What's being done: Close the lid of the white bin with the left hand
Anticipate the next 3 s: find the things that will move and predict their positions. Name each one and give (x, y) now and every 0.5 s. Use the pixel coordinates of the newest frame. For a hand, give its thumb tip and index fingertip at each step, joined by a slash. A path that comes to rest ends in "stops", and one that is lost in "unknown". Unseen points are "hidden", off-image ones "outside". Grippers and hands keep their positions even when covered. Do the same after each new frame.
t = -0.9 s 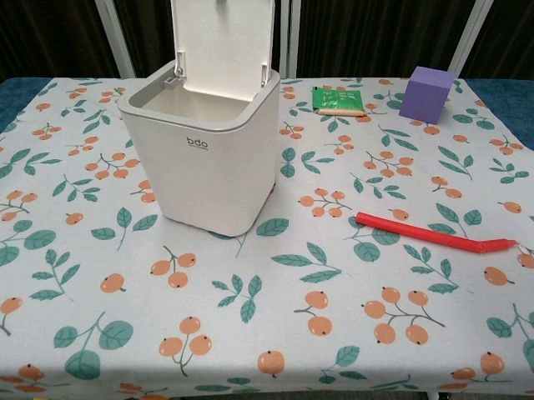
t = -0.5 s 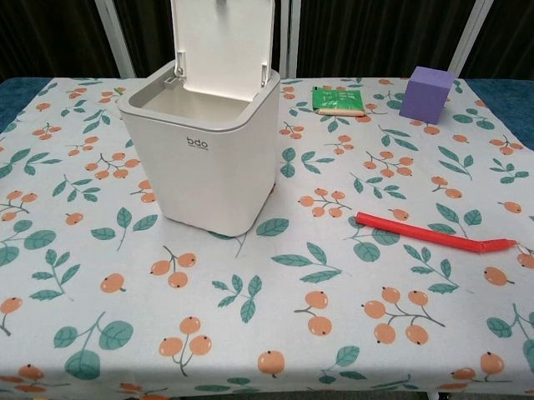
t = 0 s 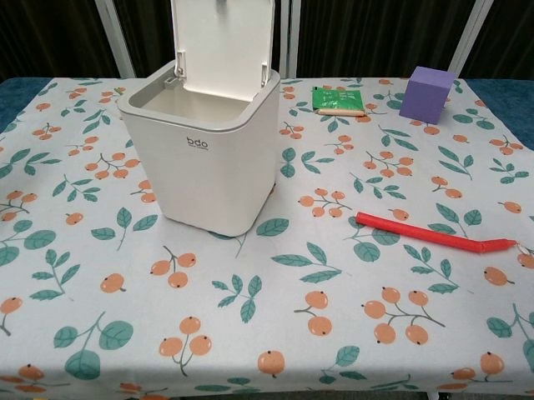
white bin lid: (223, 42) (223, 42) (223, 42) (220, 41) (206, 50) (201, 78) (201, 92)
left robot hand: outside outside outside (183, 0)/(214, 0) (149, 0)/(194, 17) (121, 40)/(176, 74) (115, 70)/(175, 108)

